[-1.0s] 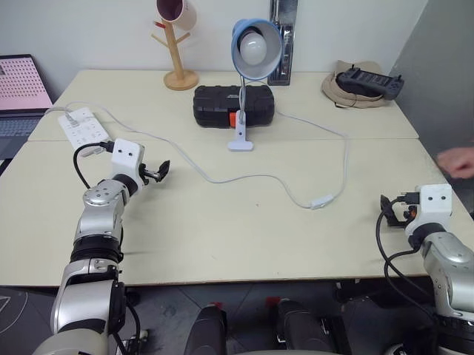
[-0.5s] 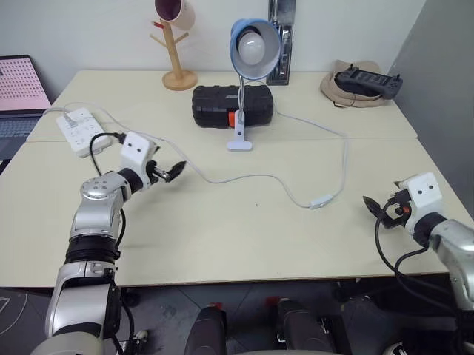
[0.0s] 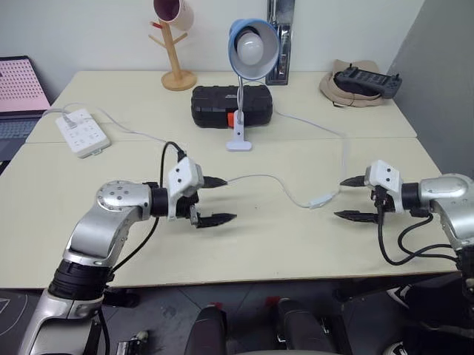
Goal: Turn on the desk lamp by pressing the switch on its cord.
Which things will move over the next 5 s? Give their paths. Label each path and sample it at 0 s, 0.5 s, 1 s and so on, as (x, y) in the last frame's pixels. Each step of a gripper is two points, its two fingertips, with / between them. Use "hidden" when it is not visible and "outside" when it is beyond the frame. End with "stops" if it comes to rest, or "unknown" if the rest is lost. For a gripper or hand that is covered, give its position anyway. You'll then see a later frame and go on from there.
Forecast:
white inline cord switch: (321, 202) (321, 202) (319, 202) (301, 175) (296, 162) (290, 165) (288, 164) (287, 162) (286, 164) (285, 169) (277, 180)
left gripper: (237, 215)/(227, 183) (244, 231)/(238, 196) (246, 230)/(240, 195) (254, 207)/(242, 186) (269, 170)/(265, 165) (287, 161)/(285, 159) (290, 158)/(288, 156) (290, 155)/(287, 153) (291, 155)/(289, 153) (247, 162)/(244, 160) (223, 195)/(209, 168)
right gripper: (333, 213)/(339, 184) (329, 216)/(325, 186) (325, 207)/(325, 196) (305, 183)/(308, 175) (300, 173)/(302, 170) (294, 177)/(296, 175) (291, 177)/(292, 175) (290, 175)/(291, 172) (289, 177)/(290, 175) (288, 180)/(294, 175) (281, 186)/(284, 177)

